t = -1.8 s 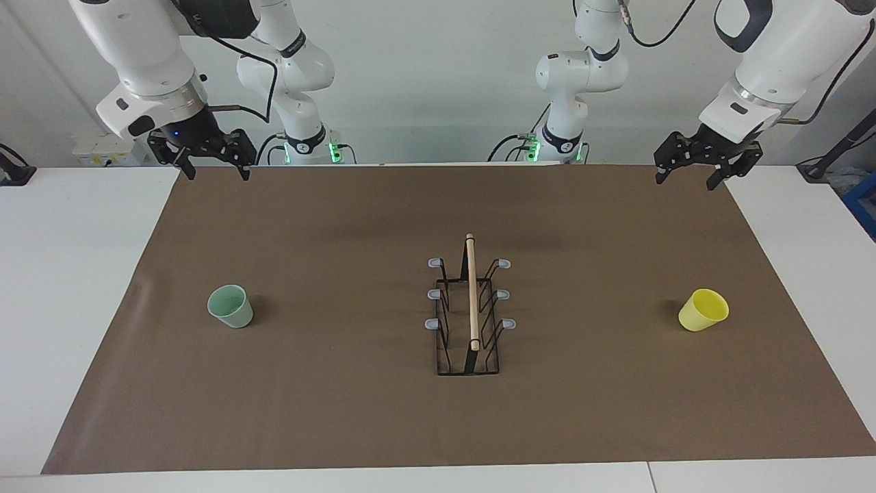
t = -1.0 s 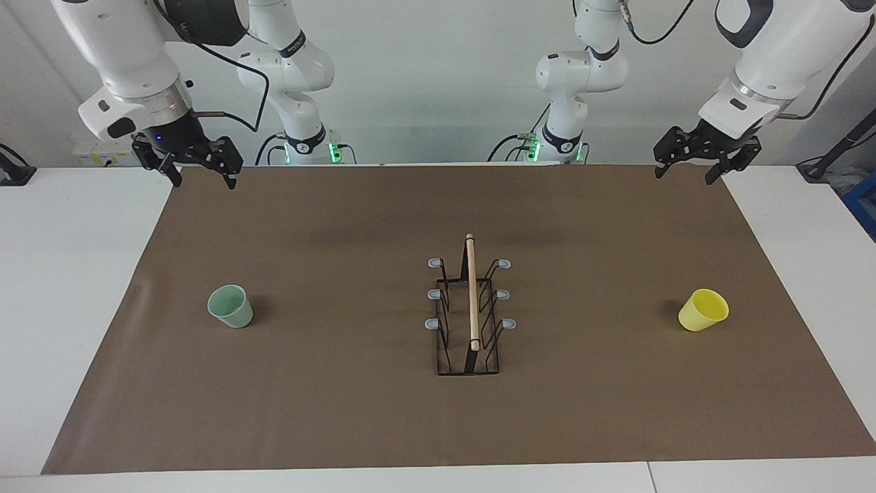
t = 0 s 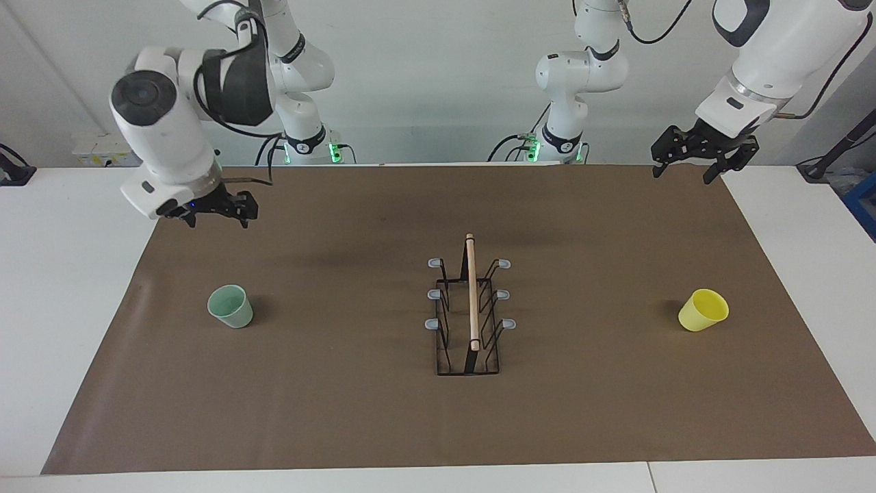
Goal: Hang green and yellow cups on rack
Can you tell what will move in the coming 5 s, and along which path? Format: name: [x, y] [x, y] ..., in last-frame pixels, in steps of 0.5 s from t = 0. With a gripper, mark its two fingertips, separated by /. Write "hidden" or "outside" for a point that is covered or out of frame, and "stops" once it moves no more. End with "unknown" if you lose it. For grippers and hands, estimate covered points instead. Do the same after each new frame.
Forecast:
robot's left gripper: [659, 174]/[706, 179] [659, 174]/[706, 179] [659, 174]/[706, 179] [677, 175]/[723, 178] [711, 216]/[740, 211] [731, 281]/[737, 259] [742, 317]/[730, 286] [733, 326]/[710, 293] [711, 318]/[684, 288] [709, 326]/[679, 297] [704, 332]/[672, 304]
robot's right gripper: [194, 221]/[243, 223] [213, 279]/[258, 266] [236, 316]/[262, 289] [241, 329]/[255, 295] [246, 332]/[258, 298] [247, 334]/[254, 300] [239, 335]/[244, 302] [237, 334]/[242, 300] [234, 330]/[238, 297] [225, 332]/[229, 298] [220, 328]/[224, 304]

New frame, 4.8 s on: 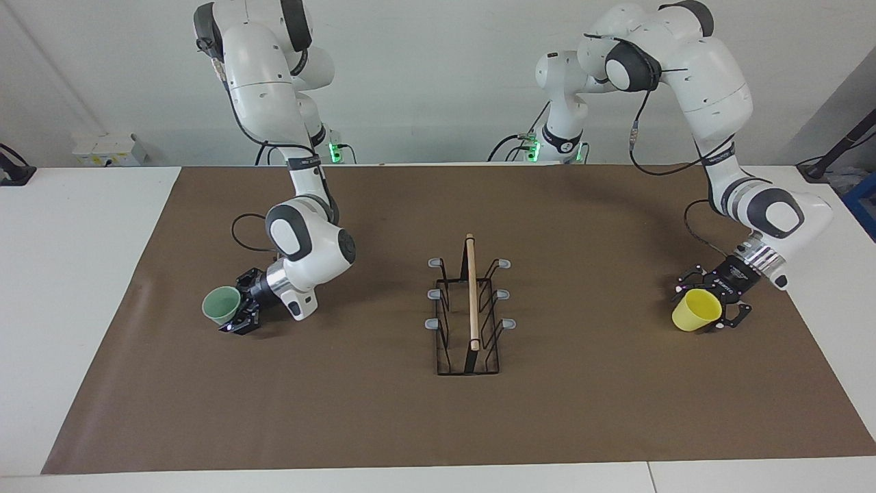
green cup: [224, 307] [230, 303] [236, 288] [251, 277] [277, 258] [308, 247] [329, 232] [349, 222] [391, 220] [415, 228] [422, 229]
yellow cup: [697, 310] [695, 311] [693, 312] [712, 301] [730, 280] [732, 271] [706, 256] [648, 246] [590, 251] [567, 246] [544, 246]
robot's left gripper: [706, 331]/[675, 303] [704, 333]/[671, 305] [696, 334]/[672, 315] [716, 325]/[689, 306] [744, 303]/[715, 285] [752, 298]/[727, 279] [718, 280]/[705, 261] [640, 269]/[645, 257] [585, 269]/[605, 264] [557, 263]/[587, 258] [538, 264]/[565, 258]
robot's right gripper: [222, 330]/[225, 302] [224, 325]/[232, 302] [230, 305]/[246, 283] [239, 290]/[259, 267] [272, 279]/[293, 254] [312, 274]/[333, 246] [332, 253]/[349, 224] [355, 245]/[371, 216] [395, 242]/[412, 214] [422, 245]/[438, 218] [424, 246]/[441, 220]

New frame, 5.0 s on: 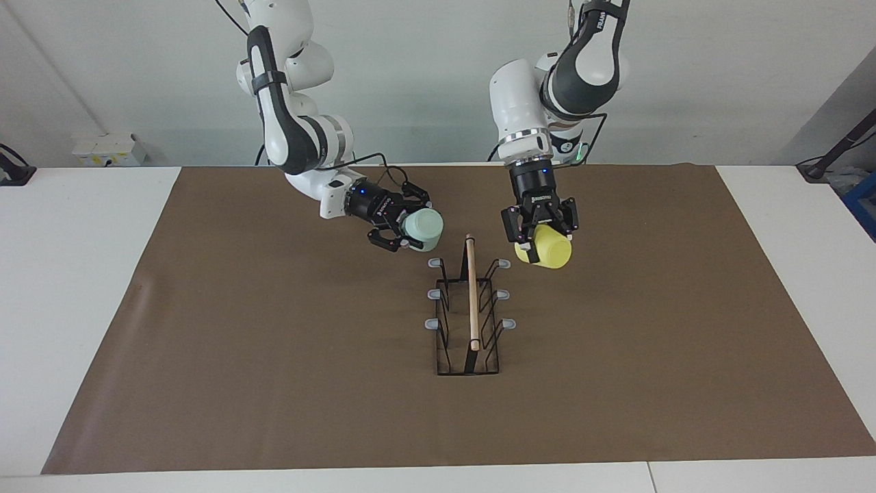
green cup: [422, 229] [425, 239] [427, 242] [435, 244] [438, 250] [438, 256] [437, 260] [435, 269] [439, 275] stops
yellow cup: [545, 246] [532, 246] [527, 252] [518, 257] [513, 259] [498, 274] stops
robot's left gripper: [539, 264]/[566, 258] [526, 265]/[553, 258] [523, 269]/[548, 262] [516, 276]/[539, 267] [508, 275]/[531, 267] [505, 272]/[538, 261] [501, 267]/[535, 257] [522, 276]/[559, 262] [550, 282]/[594, 266] [590, 265]/[641, 258] [619, 241]/[671, 242]
robot's right gripper: [425, 245]/[441, 219] [428, 256]/[445, 230] [429, 259]/[446, 233] [440, 261]/[456, 235] [441, 268]/[457, 243] [441, 273]/[456, 248] [440, 276]/[455, 252] [438, 279]/[454, 253] [433, 281]/[454, 248] [401, 282]/[428, 252] [323, 305]/[352, 281]

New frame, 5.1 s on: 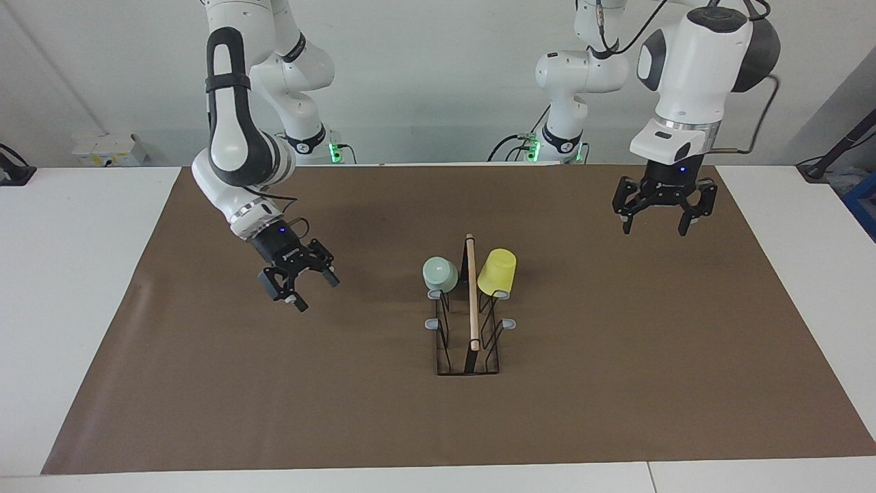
robot's left gripper: [629, 232]/[681, 233] [644, 194]/[693, 196] [657, 174]/[708, 178] [659, 167]/[708, 172] stops
robot's right gripper: [309, 309]/[337, 286] [271, 327]/[292, 306] [232, 339]/[246, 316] [228, 334]/[243, 303] [220, 298]/[255, 271] [219, 249]/[270, 241] [204, 187]/[257, 187] [200, 175]/[249, 176] [192, 180]/[243, 181] [193, 187]/[243, 188] [196, 187]/[245, 188]

